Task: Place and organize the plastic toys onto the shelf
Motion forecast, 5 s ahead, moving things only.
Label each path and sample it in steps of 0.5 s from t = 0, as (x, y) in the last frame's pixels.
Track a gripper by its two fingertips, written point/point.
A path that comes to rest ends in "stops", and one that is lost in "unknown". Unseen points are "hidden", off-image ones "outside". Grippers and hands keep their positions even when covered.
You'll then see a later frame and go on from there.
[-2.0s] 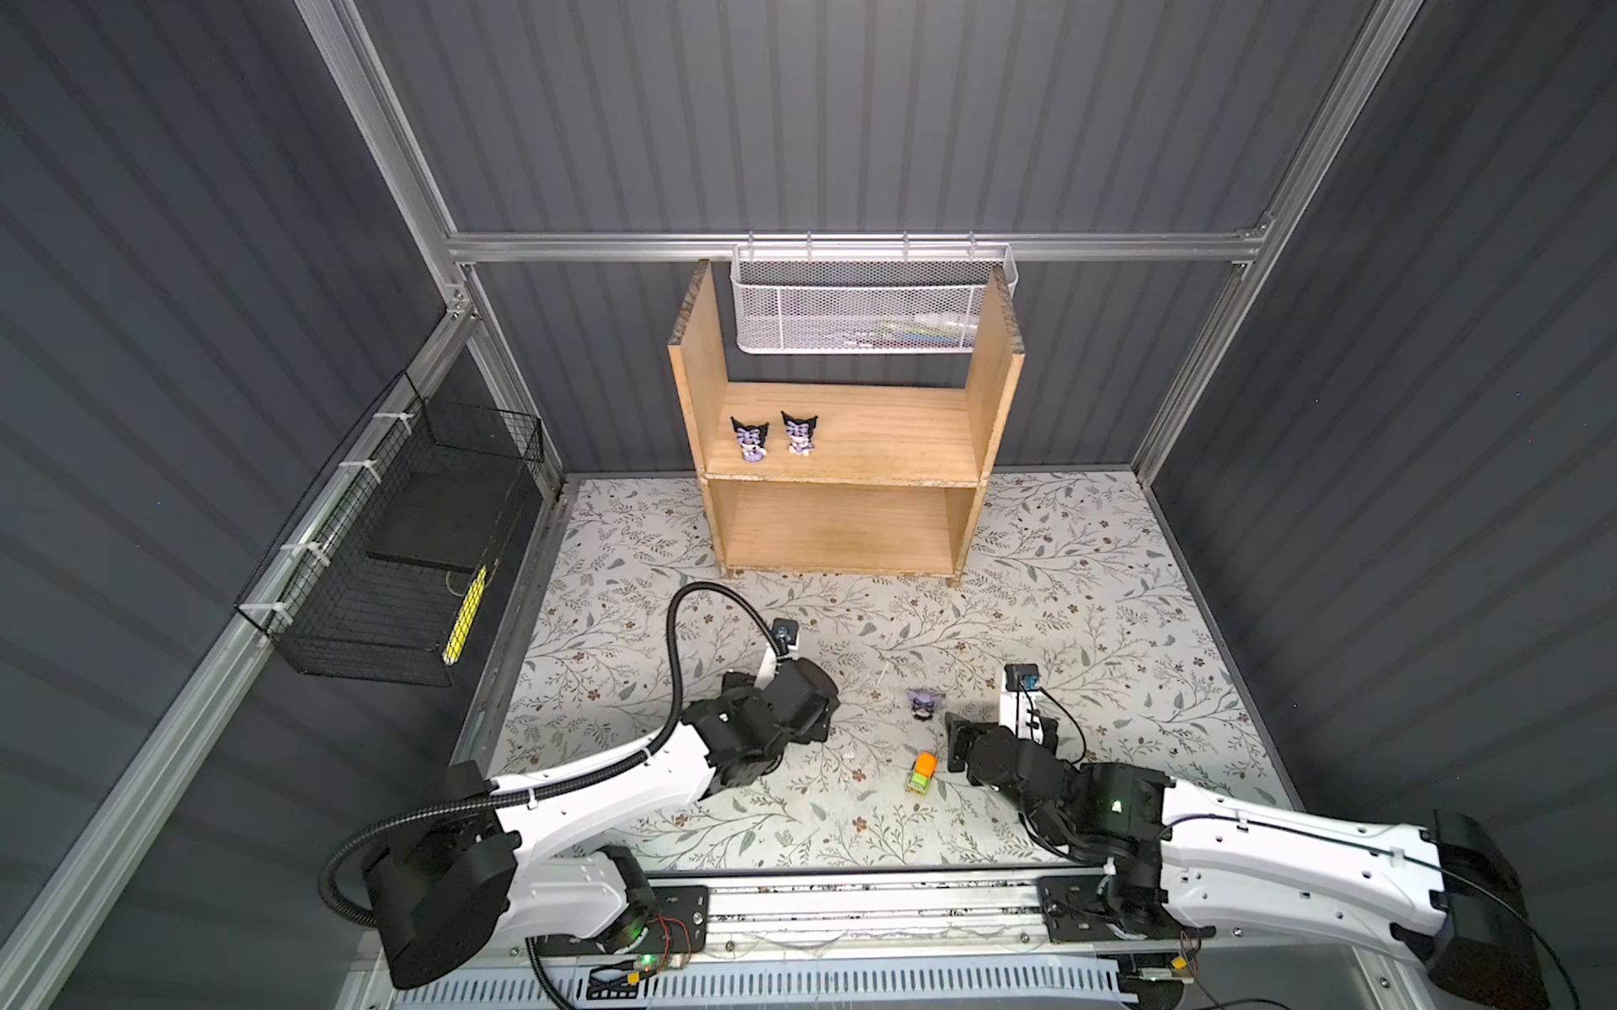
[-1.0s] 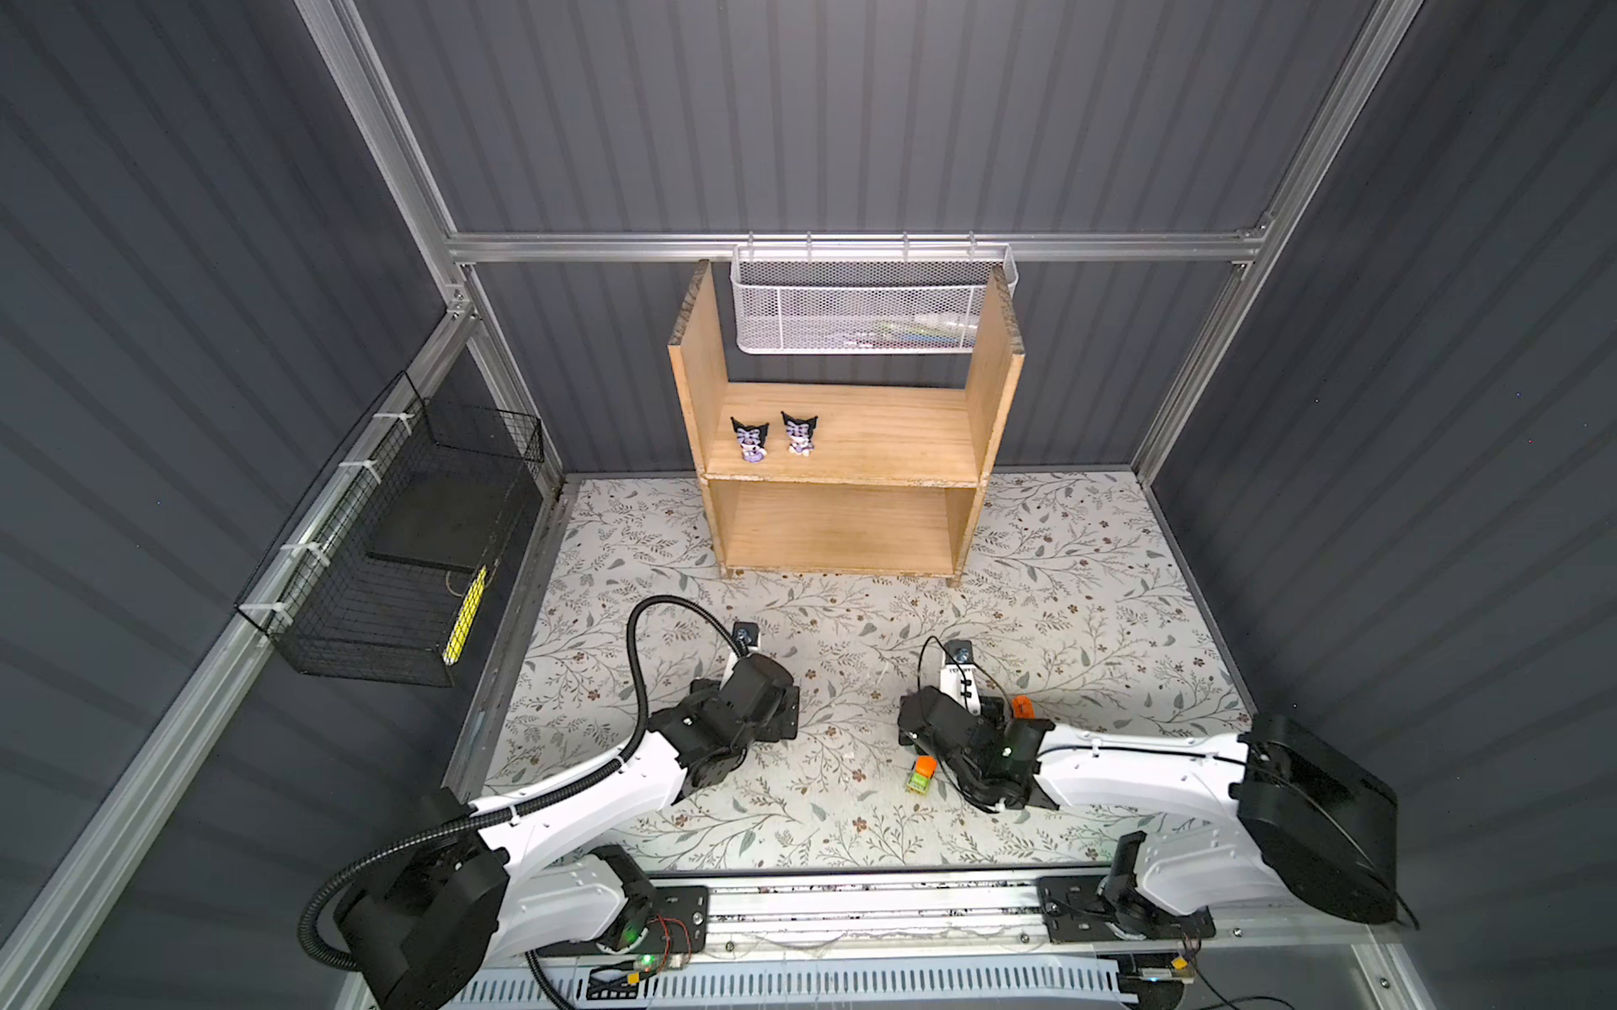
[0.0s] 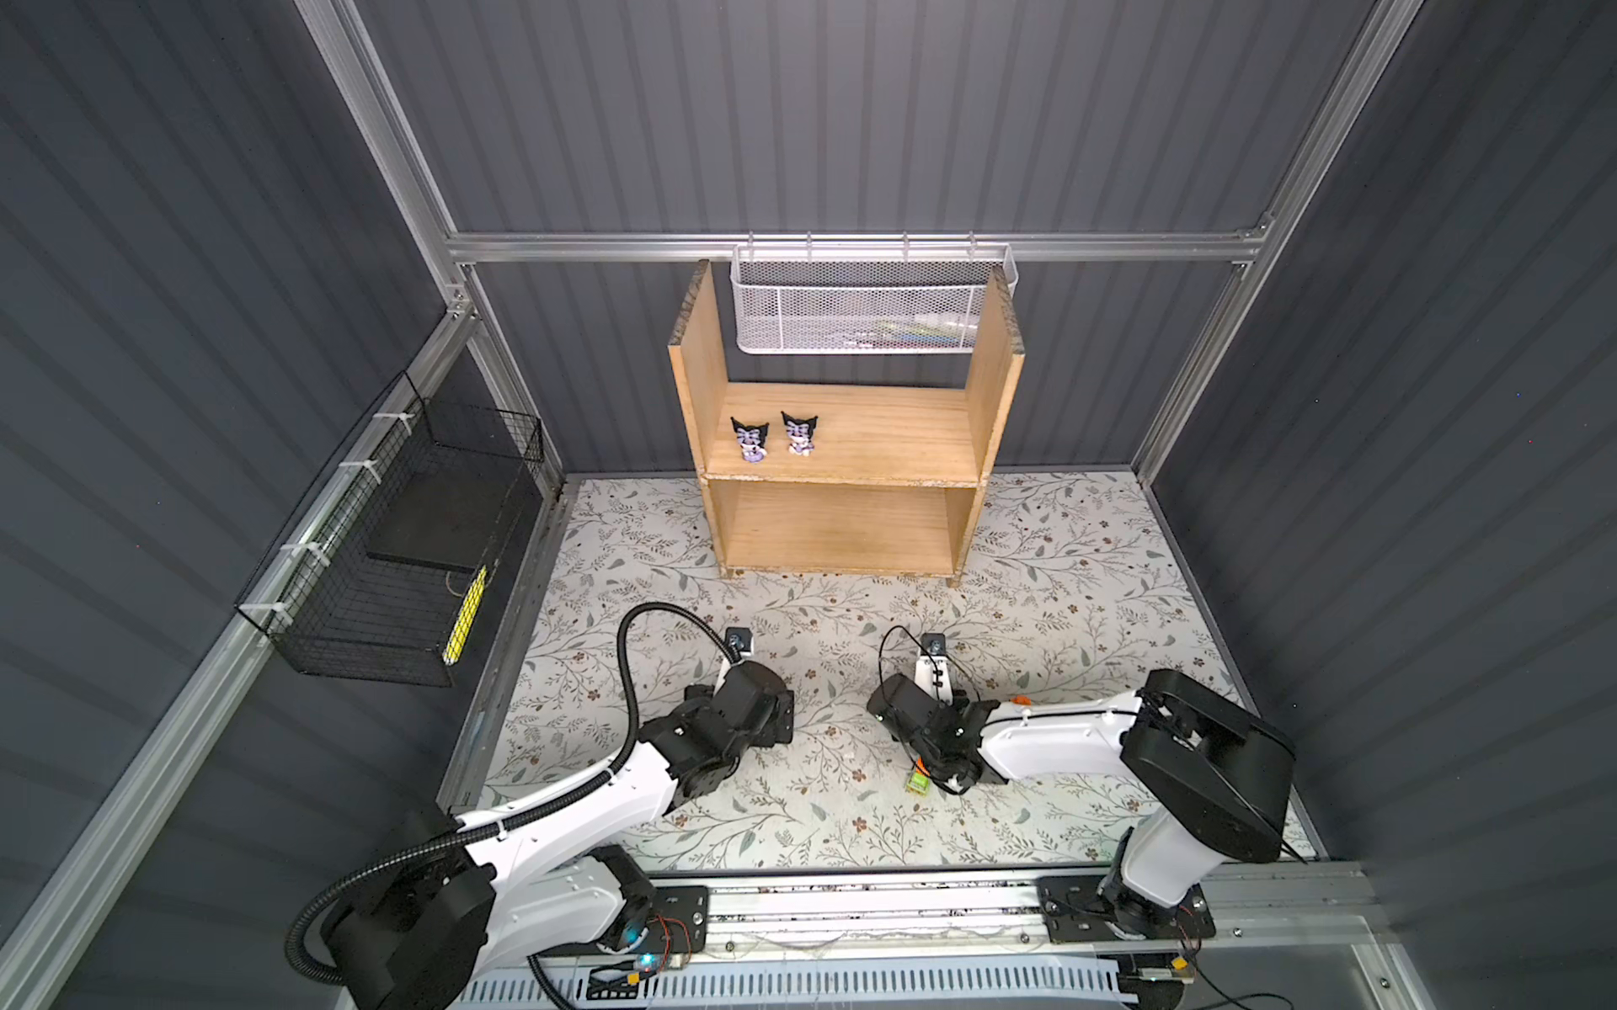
robot's left gripper: (718, 693)/(783, 696) (718, 695)/(782, 698) (718, 692)/(782, 694) (739, 662)/(804, 669) (759, 615)/(826, 630) (751, 622)/(817, 640) (747, 627)/(813, 645) (744, 625)/(810, 643) (740, 622)/(807, 639) (737, 624)/(804, 640) (724, 620)/(793, 634)
robot's right gripper: (901, 693)/(937, 694) (907, 689)/(927, 689) (881, 639)/(900, 633) (874, 571)/(892, 560) (873, 492)/(890, 480) (866, 451)/(881, 438) (860, 455)/(874, 443) (860, 450)/(875, 436) (859, 446)/(879, 428) (857, 448)/(894, 418) (854, 430)/(905, 393)

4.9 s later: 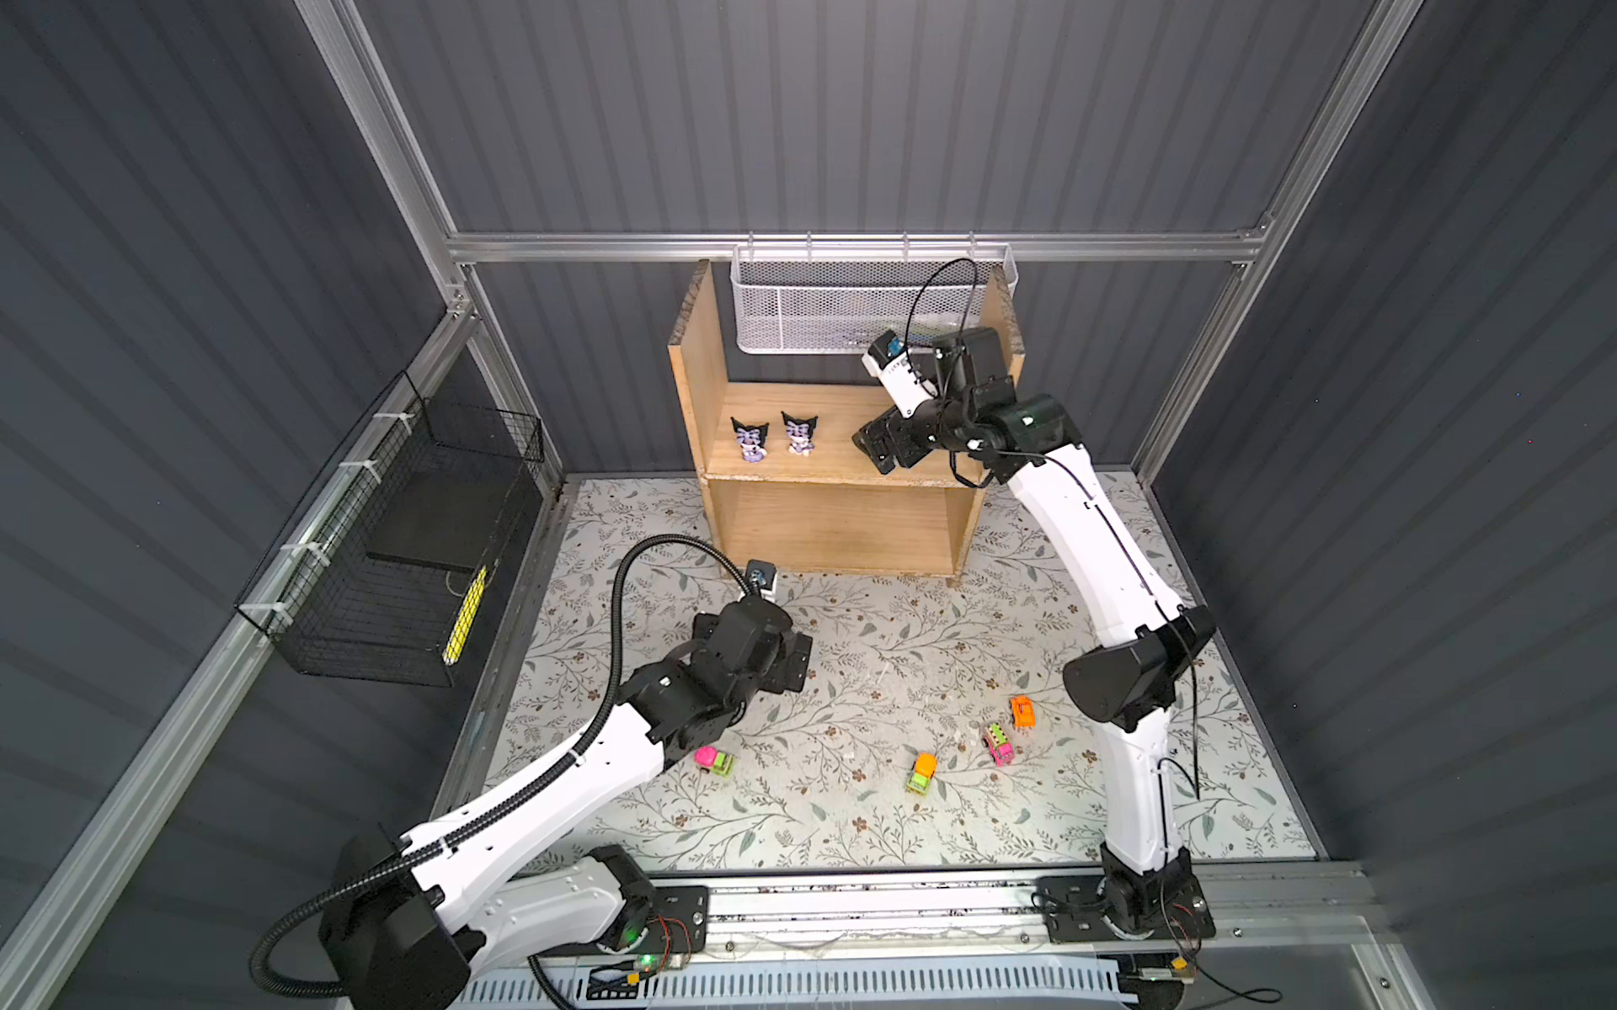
pink and green toy car: (715, 760) (715, 760) hidden hidden hidden hidden hidden hidden hidden hidden (763, 757)
robot's left gripper: (729, 622)/(798, 637) (697, 629)/(771, 637) (662, 683)/(735, 675) (667, 739)/(734, 722) (679, 767)/(741, 744) (708, 754)/(761, 735) (761, 732)/(817, 724) (721, 757)/(778, 751) (734, 763)/(779, 763) (749, 769)/(795, 775) (745, 768)/(782, 771)
robot's right gripper: (852, 441)/(900, 404) (866, 431)/(924, 394) (893, 536)/(956, 496) (889, 675)/(945, 638) (877, 703)/(929, 668) (883, 705)/(935, 670) (894, 703)/(948, 669) (901, 710)/(953, 675) (904, 733)/(947, 695) stops

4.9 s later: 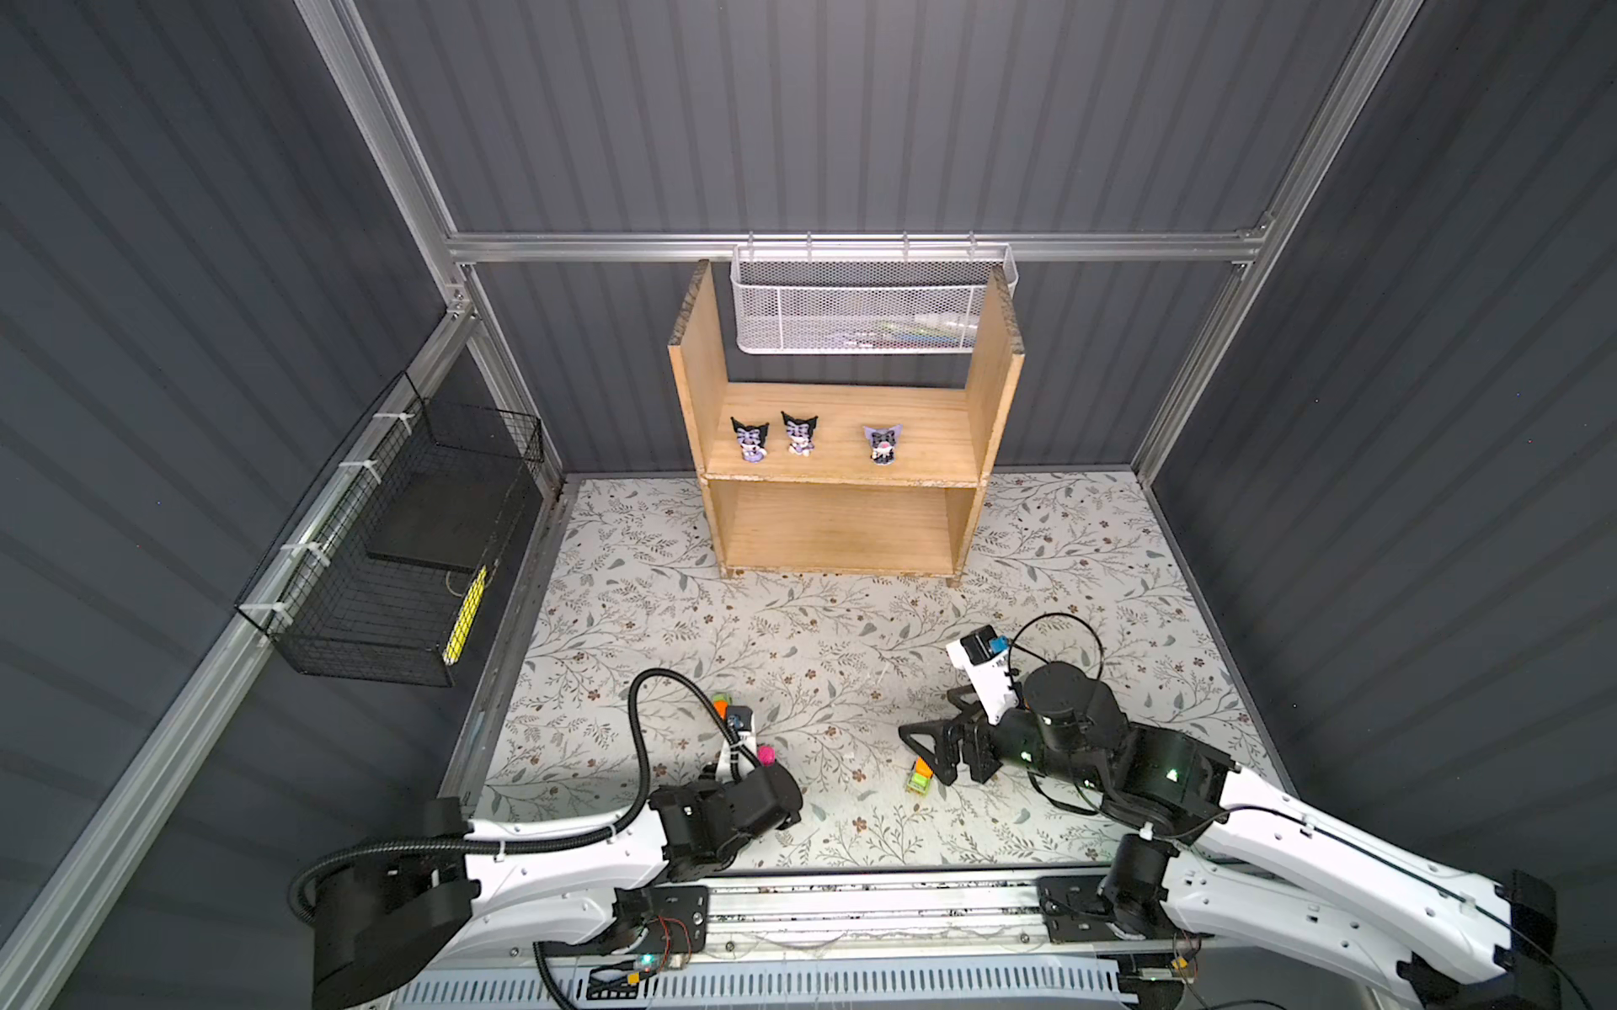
robot's left gripper: (739, 769)/(779, 770) (763, 768)/(781, 770) (766, 736)/(785, 737) (749, 618)/(766, 618) (766, 572)/(781, 573) (765, 554)/(780, 555) (763, 548)/(778, 550) (758, 548)/(772, 550) (750, 546)/(774, 547) stops
robot's right gripper: (900, 732)/(946, 697) (903, 728)/(950, 694) (901, 728)/(948, 694) (903, 727)/(950, 692) (912, 716)/(959, 680) (910, 707)/(959, 675) (909, 697)/(958, 669) stops

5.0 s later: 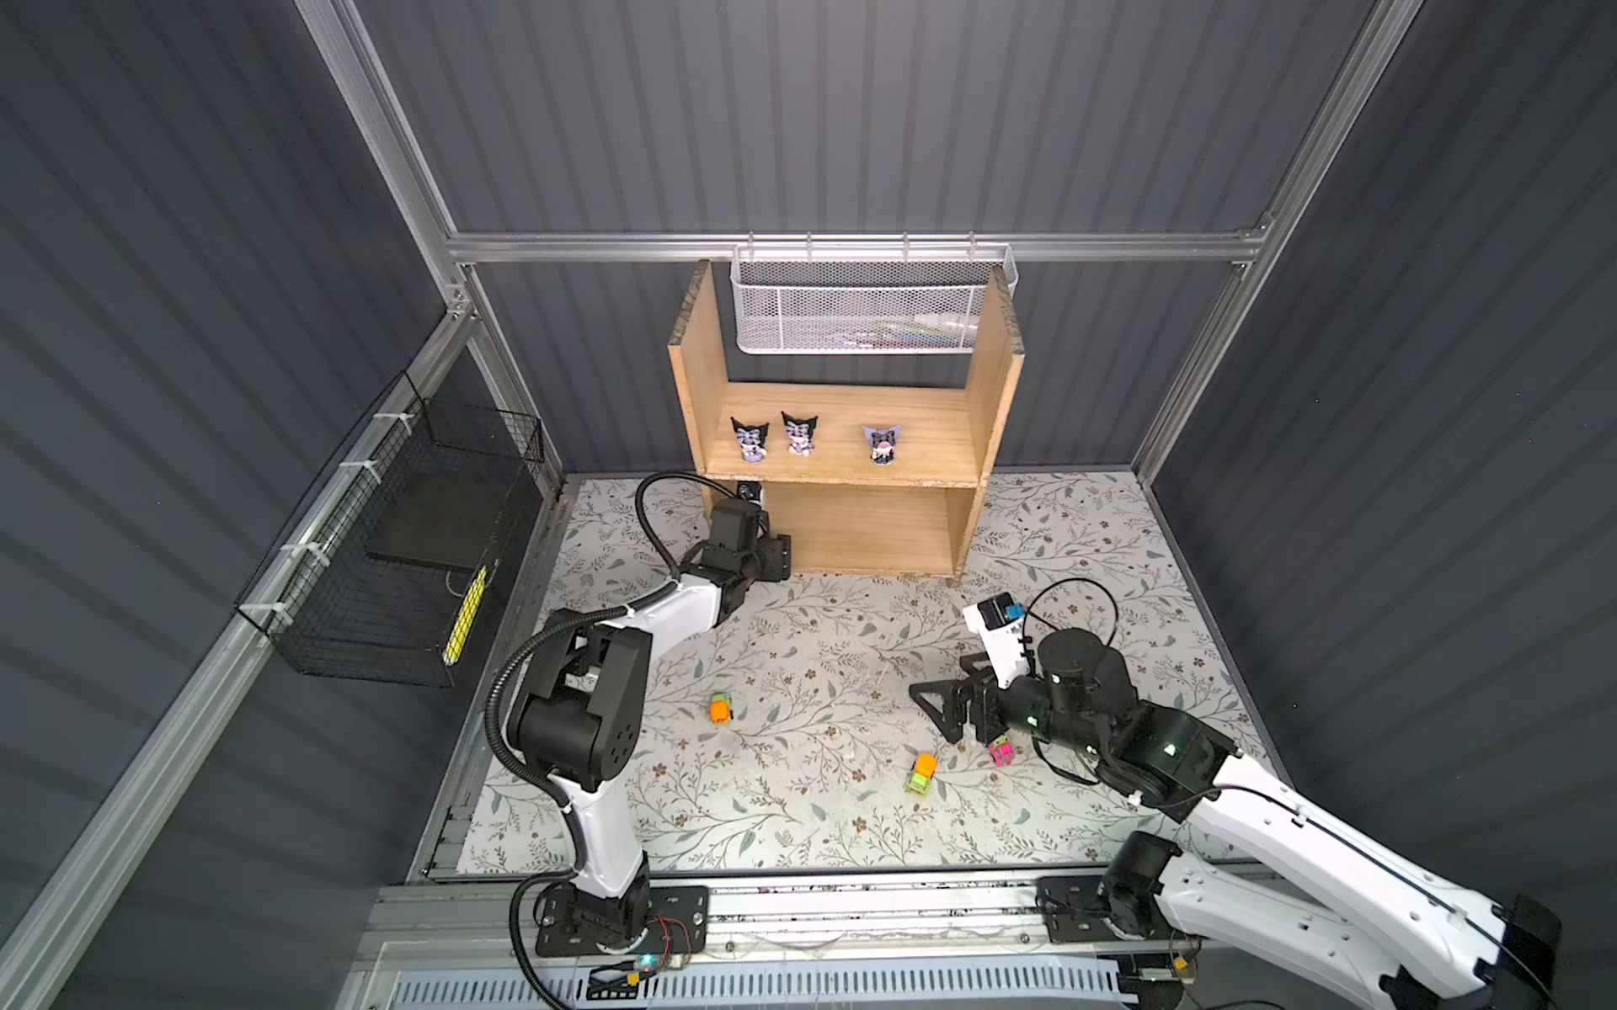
robot's left gripper: (743, 541)/(785, 543) (750, 569)/(794, 573) (707, 648)/(757, 645) (675, 727)/(723, 714) (680, 757)/(725, 740) (700, 740)/(746, 729) (702, 722)/(747, 711) (712, 711)/(741, 705) (730, 688)/(747, 685) (766, 626)/(783, 625) (774, 565)/(790, 565)
robot's right gripper: (911, 690)/(959, 663) (929, 692)/(980, 665) (923, 705)/(974, 676) (877, 745)/(929, 708) (860, 743)/(915, 705) (862, 732)/(919, 696) (872, 728)/(928, 696) (884, 720)/(940, 693) (884, 717)/(939, 692) (896, 704)/(950, 682) (914, 698)/(969, 679)

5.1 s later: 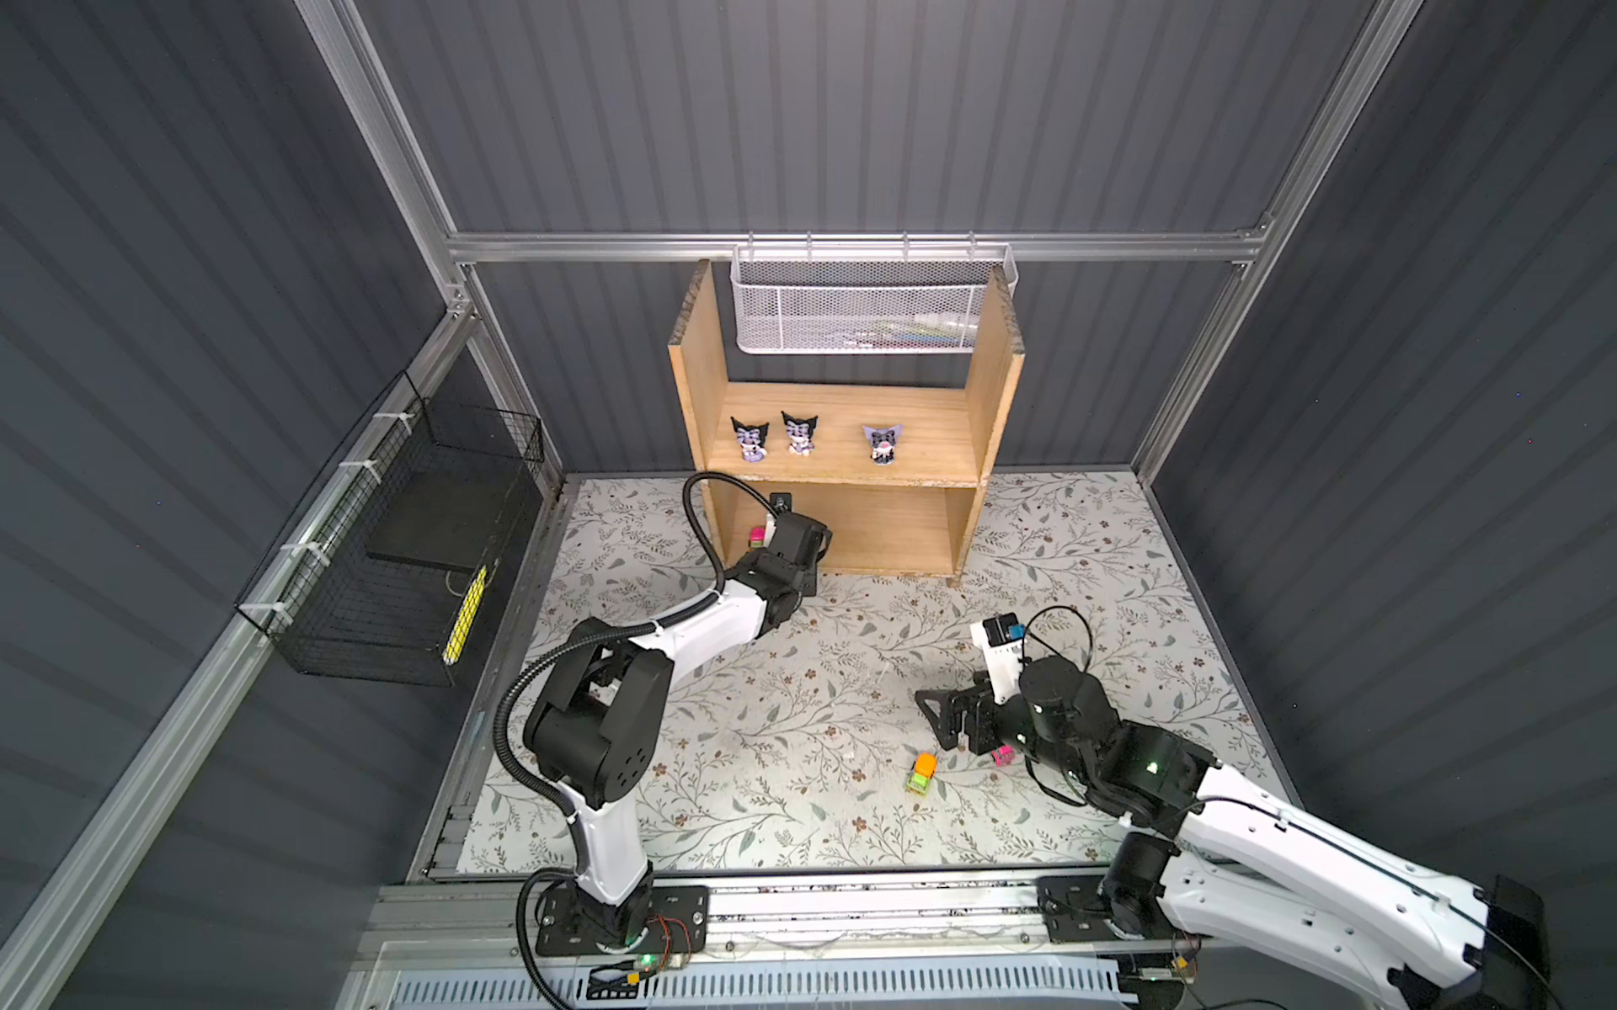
robot's left gripper: (776, 560)/(792, 560) (786, 541)/(802, 542) (783, 541)/(799, 541) (780, 543)/(796, 543) (779, 543)/(796, 543) (775, 548)/(798, 548) (767, 550)/(802, 550) (762, 564)/(803, 564) (762, 664)/(808, 666) (747, 727)/(794, 729) (833, 774)/(885, 793)
robot's right gripper: (917, 696)/(972, 677) (922, 690)/(977, 674) (920, 690)/(974, 675) (920, 688)/(973, 674) (918, 686)/(972, 673) (917, 687)/(971, 673) (917, 687)/(970, 673) (921, 694)/(973, 679) (901, 720)/(956, 696) (908, 733)/(966, 707) (950, 728)/(1010, 709)

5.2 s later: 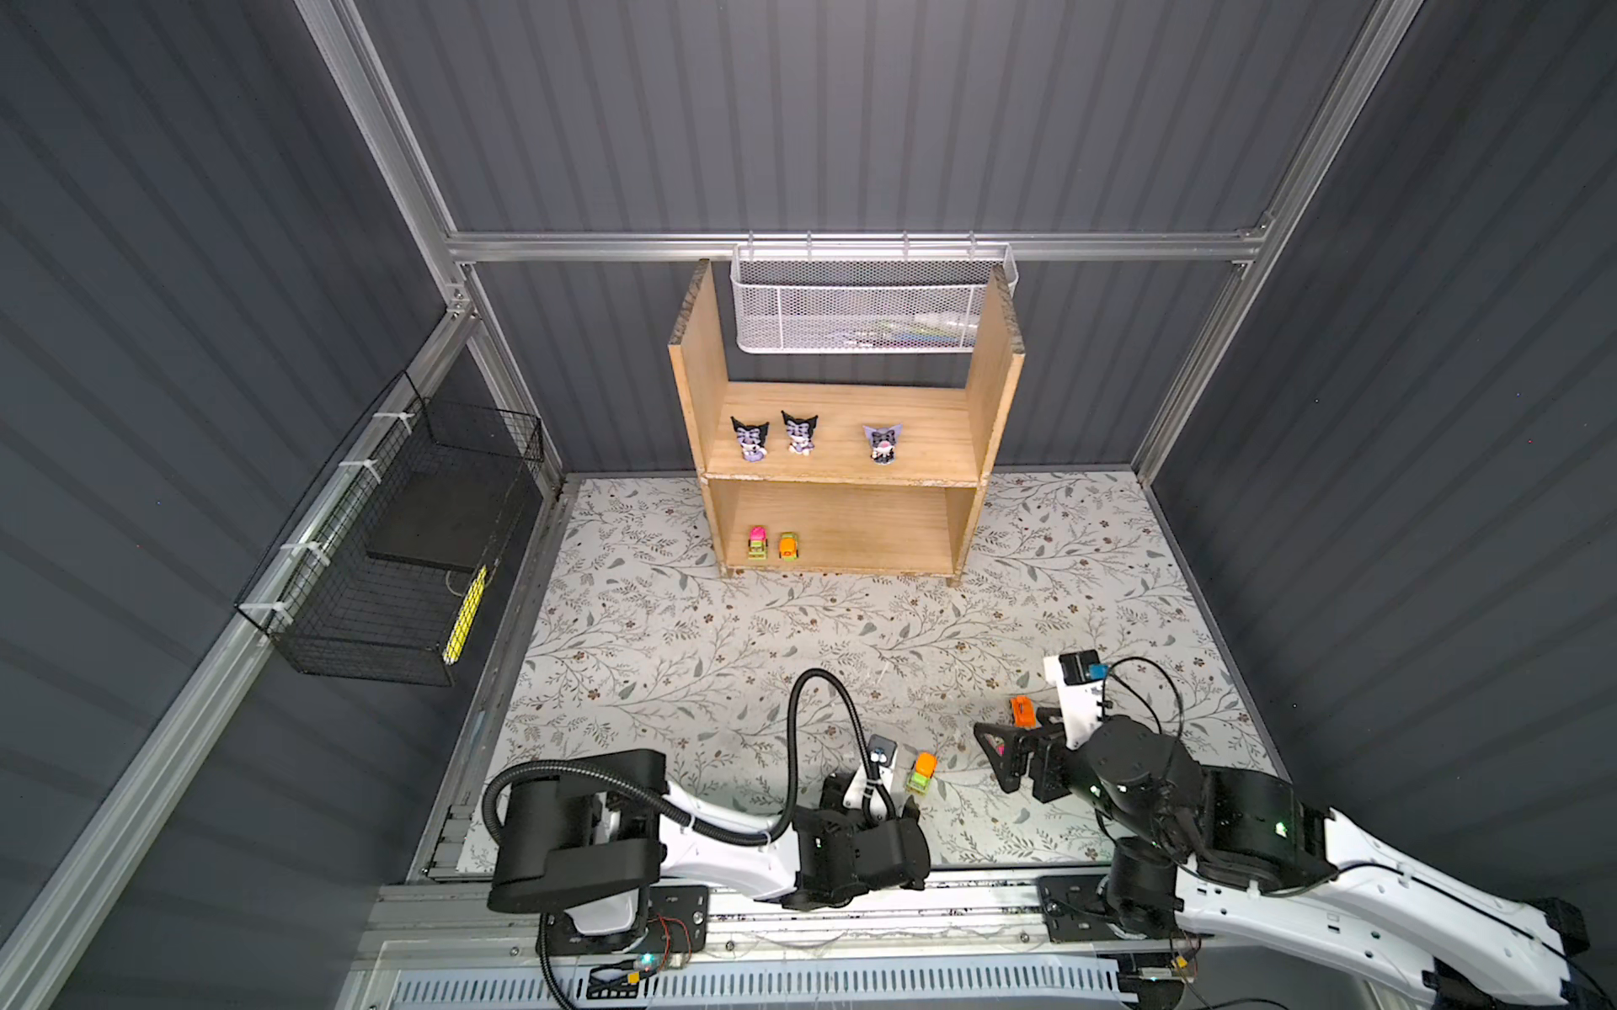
robot's left gripper: (858, 779)/(910, 800) (910, 778)/(960, 802) (912, 759)/(937, 771) (881, 724)/(900, 730) (802, 616)/(820, 618) (810, 559)/(827, 560) (818, 532)/(835, 533) (818, 528)/(835, 529) (811, 536)/(830, 537) stops
robot's right gripper: (974, 728)/(1034, 714) (1001, 734)/(1059, 722) (1012, 735)/(1071, 725) (1003, 735)/(1065, 724) (984, 728)/(1047, 714) (974, 700)/(1039, 687) (974, 684)/(1036, 676) stops

